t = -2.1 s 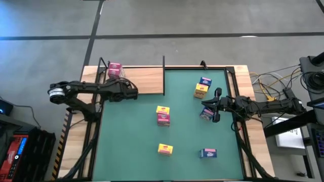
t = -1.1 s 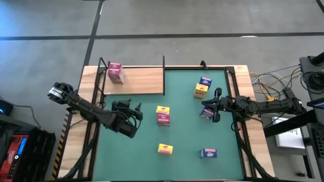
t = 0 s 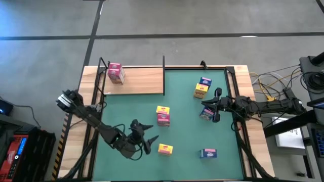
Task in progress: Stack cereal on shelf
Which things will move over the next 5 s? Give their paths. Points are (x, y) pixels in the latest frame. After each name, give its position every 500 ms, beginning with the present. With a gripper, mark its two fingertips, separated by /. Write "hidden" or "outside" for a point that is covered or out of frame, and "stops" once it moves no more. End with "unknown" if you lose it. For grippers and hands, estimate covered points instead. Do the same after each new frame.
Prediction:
yellow cereal box: (165, 150) (165, 150) (165, 150) (166, 150) (166, 150) (166, 150) (166, 150) (166, 150) (167, 148) (168, 146) (158, 134)
robot's left gripper: (154, 127)/(159, 136) (157, 134)/(160, 144) (160, 140)/(162, 151) (160, 133)/(163, 144) (162, 139)/(163, 150) (163, 144)/(162, 157) (167, 140)/(167, 155) (166, 140)/(167, 154) (166, 143)/(166, 150) (166, 143)/(167, 148) (157, 137)/(158, 143)

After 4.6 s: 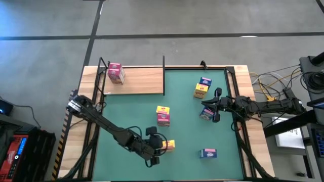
yellow cereal box: (168, 146) (155, 131) (144, 115) (144, 97) (142, 85) (143, 79) (143, 77) (143, 77) (143, 77) (143, 77) (139, 74)
robot's left gripper: (166, 143)/(167, 148) (153, 133)/(155, 138) (141, 111)/(143, 116) (142, 95)/(144, 99) (139, 81)/(141, 84) (140, 76)/(143, 79) (140, 74)/(143, 78) (138, 71)/(142, 76) (140, 73)/(144, 78) (141, 75)/(143, 79) (137, 72)/(138, 75)

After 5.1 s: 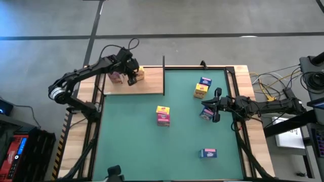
robot's left gripper: (136, 71)/(137, 75) (136, 69)/(136, 73) (134, 68)/(135, 72) (133, 66)/(134, 72) (135, 64)/(137, 70) (143, 70)/(144, 77) (154, 96)/(155, 104) (160, 115)/(160, 124) (160, 123)/(162, 131) (165, 130)/(168, 138) (165, 130)/(168, 138)

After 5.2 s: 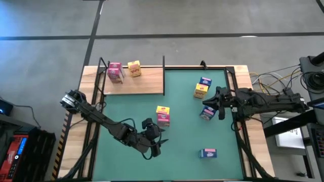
blue cereal box: (207, 113) (207, 113) (207, 113) (207, 113) (206, 113) (206, 113) hidden hidden (200, 112) (178, 100) (167, 86)
robot's left gripper: (165, 130)/(168, 139) (166, 131)/(168, 139) (166, 131)/(168, 139) (165, 131)/(168, 139) (165, 131)/(168, 139) (165, 131)/(168, 139) (165, 131)/(168, 139) (165, 131)/(168, 139) (161, 132)/(164, 139) (156, 130)/(159, 137) (153, 128)/(157, 135)
robot's right gripper: (201, 104)/(201, 103) (208, 107)/(209, 106) (206, 110)/(209, 106) (205, 107)/(208, 104) (205, 108)/(208, 105) (206, 111)/(210, 107) (204, 114)/(209, 107) (205, 115)/(208, 110) (200, 112)/(202, 110) (183, 100)/(184, 97) (173, 86)/(174, 83)

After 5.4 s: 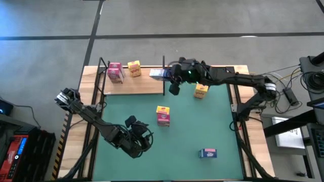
blue cereal box: (159, 74) (154, 66) (153, 62) (152, 69) (149, 76) (149, 73) (151, 69) stops
robot's left gripper: (149, 125)/(153, 132) (142, 121)/(147, 127) (141, 120)/(146, 126) (140, 120)/(145, 126) (139, 123)/(144, 129) stops
robot's right gripper: (166, 75)/(167, 71) (160, 65)/(161, 62) (158, 62)/(159, 58) (156, 68)/(157, 65) (153, 75)/(154, 72) (152, 72)/(153, 68) (154, 68)/(155, 64) (154, 67)/(155, 62) (153, 67)/(155, 62) (151, 65)/(153, 60) (151, 66)/(152, 60)

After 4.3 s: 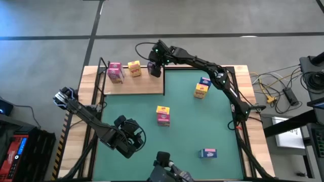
robot's left gripper: (137, 124)/(142, 131) (137, 124)/(142, 130) (137, 124)/(142, 130) (137, 124)/(142, 130) (137, 124)/(142, 130) (137, 124)/(142, 130) (137, 124)/(142, 130) (139, 119)/(144, 125) (146, 117)/(151, 124) (153, 117)/(156, 125) (154, 117)/(157, 125)
robot's right gripper: (152, 66)/(153, 60) (152, 66)/(153, 60) (149, 67)/(150, 61) (150, 67)/(151, 61) (150, 67)/(151, 61) (149, 67)/(151, 60) (152, 66)/(154, 59) (166, 73)/(168, 67) (179, 85)/(180, 79) (195, 89)/(198, 83) (196, 93)/(199, 86)

